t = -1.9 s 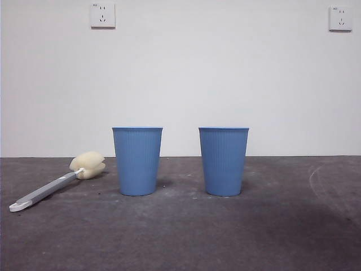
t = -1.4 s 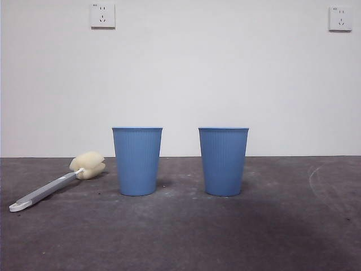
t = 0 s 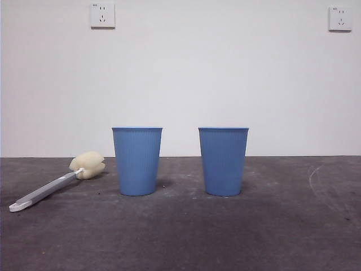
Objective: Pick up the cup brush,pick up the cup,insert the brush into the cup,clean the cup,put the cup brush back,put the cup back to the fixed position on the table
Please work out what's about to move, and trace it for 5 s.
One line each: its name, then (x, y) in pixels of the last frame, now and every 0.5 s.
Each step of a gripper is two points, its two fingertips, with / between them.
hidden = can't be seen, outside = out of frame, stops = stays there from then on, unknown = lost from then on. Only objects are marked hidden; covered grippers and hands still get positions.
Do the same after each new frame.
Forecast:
sponge cup brush with grey handle: (61, 180) (61, 180) (61, 180) (61, 180) (66, 171) (63, 119) (57, 55) (55, 56) (56, 57) (57, 57) (58, 68)
blue ribbed plastic cup: (223, 160) (223, 160) (223, 160) (223, 160) (223, 160) (223, 160) (223, 160) (223, 160) (223, 160) (225, 160) (237, 157)
left gripper: outside (21, 121)/(0, 119) (54, 189)/(5, 186) (50, 203)/(12, 200) (39, 194)/(18, 190) outside outside outside outside outside outside
right gripper: outside outside outside outside outside outside (253, 100)/(294, 119) (222, 156)/(267, 161) (207, 170)/(251, 173) (204, 172)/(237, 175) (218, 175)/(247, 176)

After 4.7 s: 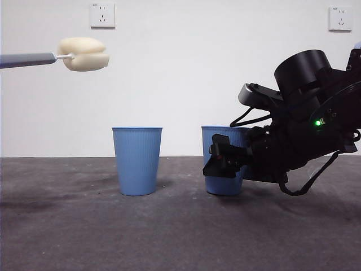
sponge cup brush with grey handle: (57, 57) (59, 73) (82, 84) (120, 107) (135, 142) (133, 159) (125, 148) (127, 133) (135, 149) (132, 149) (113, 125)
blue ribbed plastic cup: (225, 160) (242, 155) (276, 121) (295, 118) (270, 149) (247, 153) (252, 151) (245, 148) stops
left gripper: outside outside outside outside outside (0, 172)/(0, 161) outside outside (0, 168)/(6, 156) outside outside
right gripper: (204, 172)/(232, 175) (225, 176)/(254, 177) (278, 148)/(299, 141) (322, 151)/(330, 135) (306, 189)/(306, 170) (283, 195)/(282, 175) (286, 191)/(286, 172) (277, 188)/(278, 170) (271, 188)/(273, 169) (275, 188)/(276, 170) (271, 186)/(273, 168)

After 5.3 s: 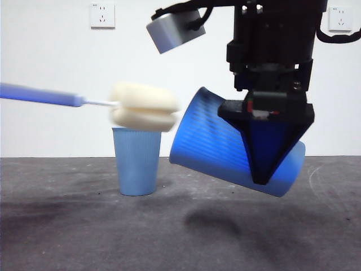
sponge cup brush with grey handle: (96, 103) (87, 24) (58, 45) (61, 129) (68, 169) (69, 176) stops
blue ribbed plastic cup: (236, 143) (213, 74) (218, 11) hidden hidden hidden hidden (239, 22) (230, 104) (231, 147) (226, 153)
left gripper: outside outside outside (35, 140)/(20, 136) (46, 185)/(32, 181) (55, 196)/(36, 193) (65, 158)/(35, 161) (72, 108)/(34, 117) outside outside outside
right gripper: (260, 183)/(264, 166) (220, 113)/(242, 100) (202, 21)/(240, 26) outside outside outside outside outside (212, 126)/(241, 127) (213, 167)/(241, 165) (208, 173)/(236, 171)

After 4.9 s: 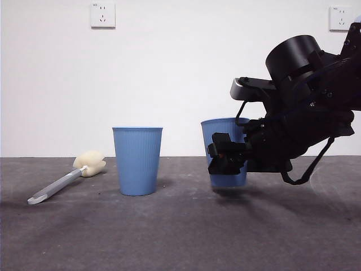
blue ribbed plastic cup: (227, 152) (223, 157) (225, 161) stops
right gripper: (209, 171)/(237, 169) (206, 176)/(234, 174) (206, 184)/(238, 182) (222, 175)/(262, 178) (250, 145)/(294, 158) outside outside outside outside outside outside

